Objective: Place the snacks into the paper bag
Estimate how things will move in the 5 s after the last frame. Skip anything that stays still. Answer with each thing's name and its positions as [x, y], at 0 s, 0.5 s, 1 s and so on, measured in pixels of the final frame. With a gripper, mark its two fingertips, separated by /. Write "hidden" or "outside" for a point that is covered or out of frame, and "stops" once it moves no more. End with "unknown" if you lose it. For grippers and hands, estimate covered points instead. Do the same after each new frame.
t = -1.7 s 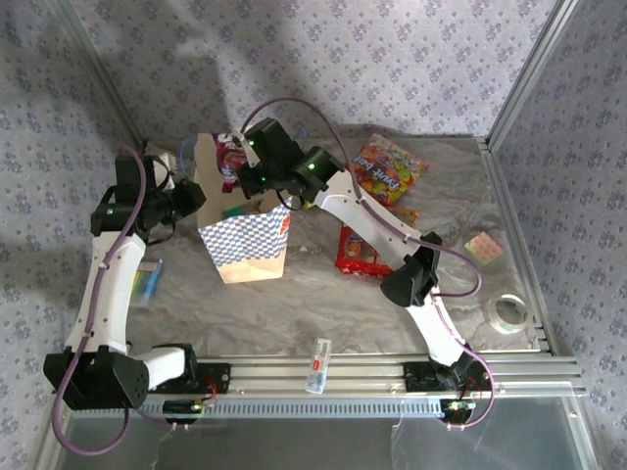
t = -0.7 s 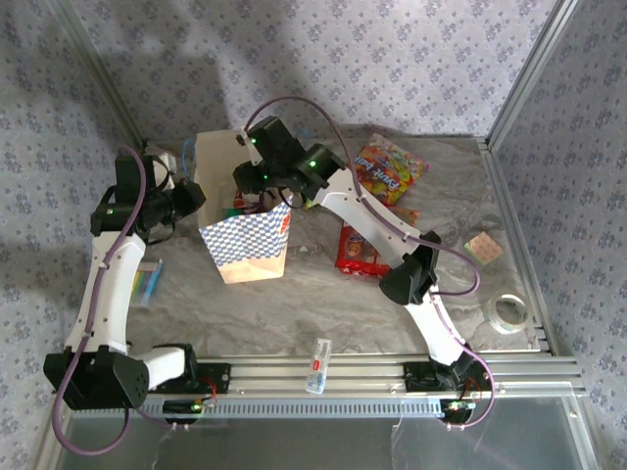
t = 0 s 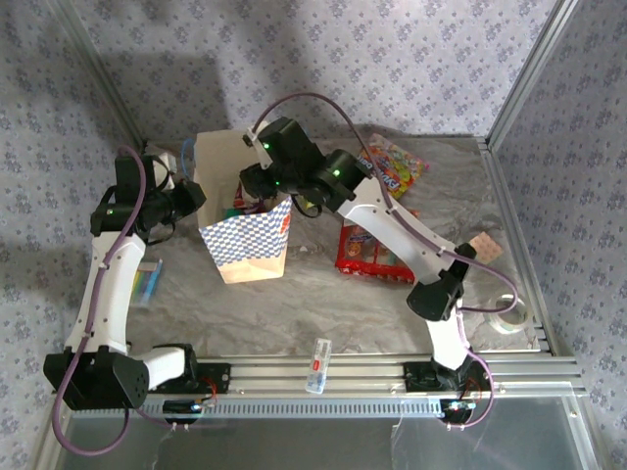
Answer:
robot's right gripper: [248, 179]/[261, 172] [274, 183]/[293, 173] [330, 184]/[353, 180] [348, 192]/[371, 193] [344, 197]/[367, 198] [332, 200]/[355, 200] [318, 196]/[340, 192] [309, 198]/[333, 192] [303, 195]/[328, 187] [297, 200]/[321, 190] [303, 201]/[323, 187]

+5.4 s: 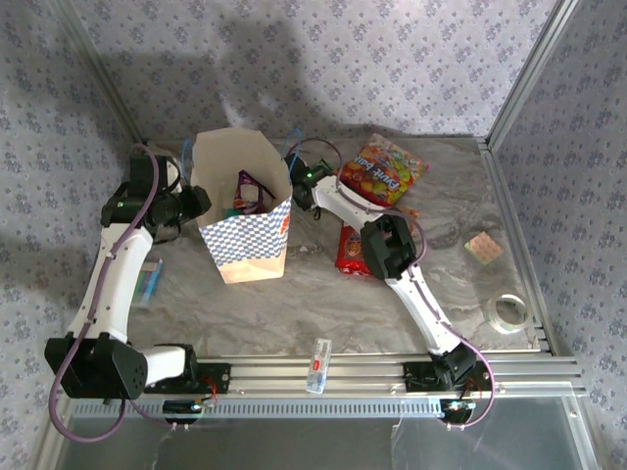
green snack packet: [315, 183] [320, 193] [324, 207] [327, 213] [329, 213] [334, 201] [340, 191] [345, 180] [336, 170] [313, 172] [284, 176]
robot's left gripper: [194, 207]/[205, 202] [194, 208]/[205, 202] [193, 207]/[204, 201] [192, 206]/[203, 201] [192, 206]/[203, 200] [191, 201]/[203, 195] [192, 198]/[204, 192] stops
robot's right gripper: [315, 199]/[323, 194] [324, 216]/[329, 213] [327, 227]/[330, 226] [333, 230]/[335, 230] [335, 228]/[337, 227] [339, 216]/[340, 216] [346, 208]/[348, 208] [351, 202]/[353, 201] [343, 196]/[344, 195] [325, 199]/[327, 197] [307, 193]/[309, 191]

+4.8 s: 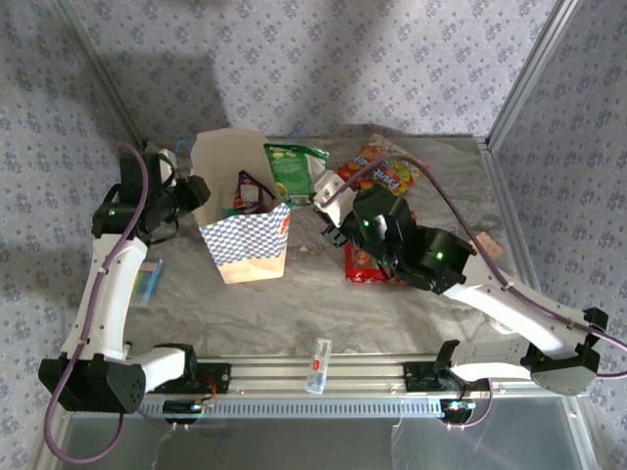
green snack packet: [297, 175] [265, 177] [240, 171] [224, 163] [224, 163] [225, 166] [227, 170] [231, 185] [237, 206] stops
robot's left gripper: [191, 196]/[204, 189] [189, 196]/[203, 189] [187, 197]/[201, 190] [186, 197]/[201, 190] [184, 200]/[199, 193] [184, 192]/[192, 188] stops
robot's right gripper: [319, 199]/[321, 197] [293, 196]/[294, 194] [271, 187]/[273, 185] [254, 178]/[255, 176] [249, 176]/[251, 174] [248, 180]/[249, 178] [250, 183]/[252, 181] [250, 185]/[252, 184] stops

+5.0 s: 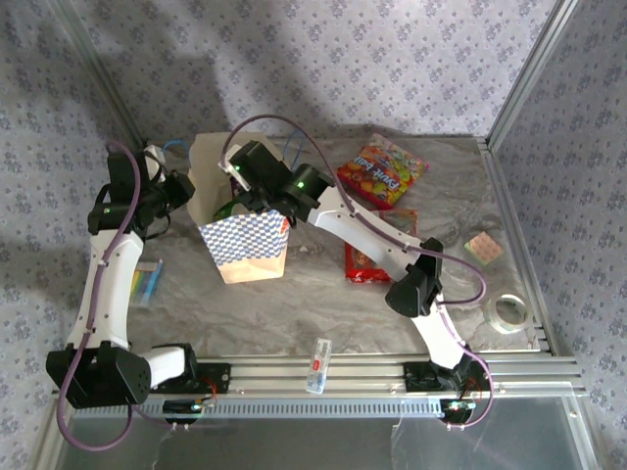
robot's right gripper: [250, 188]/[255, 182] [256, 196]/[264, 187] [279, 211]/[294, 197] [338, 212]/[364, 201] [379, 220]/[409, 219] [405, 235]/[433, 243] [408, 237]/[434, 248] [406, 236]/[431, 249] [400, 240]/[423, 252] [393, 234]/[415, 247] [391, 235]/[410, 246]

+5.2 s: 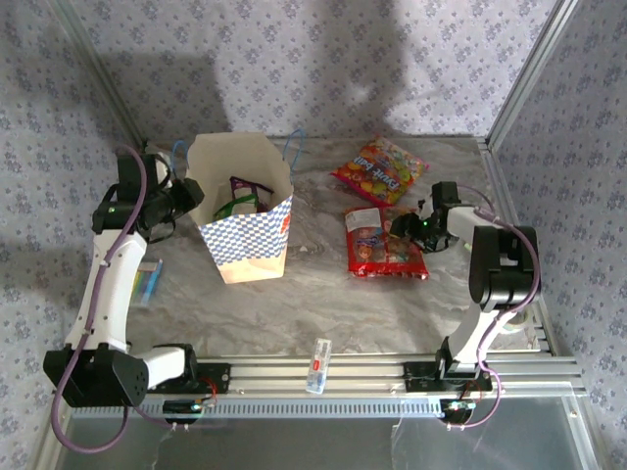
large red snack pack: [385, 242] [381, 238] [382, 237] [383, 239] [388, 244] [391, 247] [393, 248] [394, 249] [393, 246] [385, 237] [374, 220]
robot's right gripper: [391, 234]/[407, 244] [388, 232]/[400, 240] [392, 233]/[395, 235] [394, 234]/[396, 235] [400, 236]/[402, 237] [400, 235]/[402, 235] [399, 235]/[402, 235] [394, 234]/[396, 234] [389, 229]/[392, 229] [379, 220]/[382, 219] [374, 210]/[376, 209]

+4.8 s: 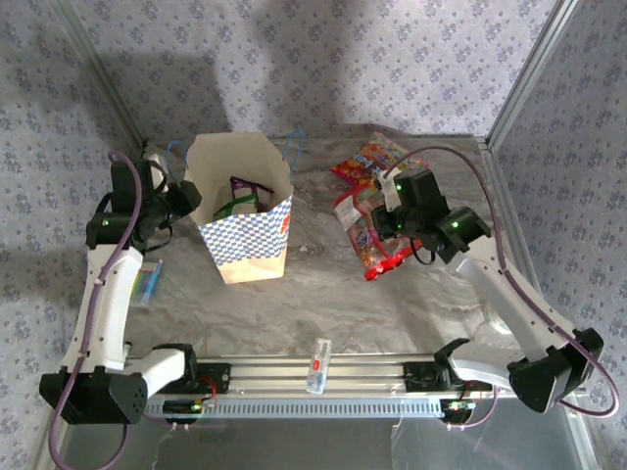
large red snack pack: [377, 226] [369, 211] [364, 201] [346, 196] [325, 188] [305, 180] [282, 161] [261, 137] [253, 126] [248, 140] [243, 154]
robot's right gripper: [376, 215]/[378, 214] [370, 202]/[373, 201] [367, 194]/[369, 193] [353, 193]/[356, 192] [336, 187]/[338, 185] [314, 176]/[316, 174] [290, 156]/[293, 154] [268, 127]/[271, 126] [254, 115]/[256, 115] [237, 125]/[240, 124] [231, 140]/[233, 139]

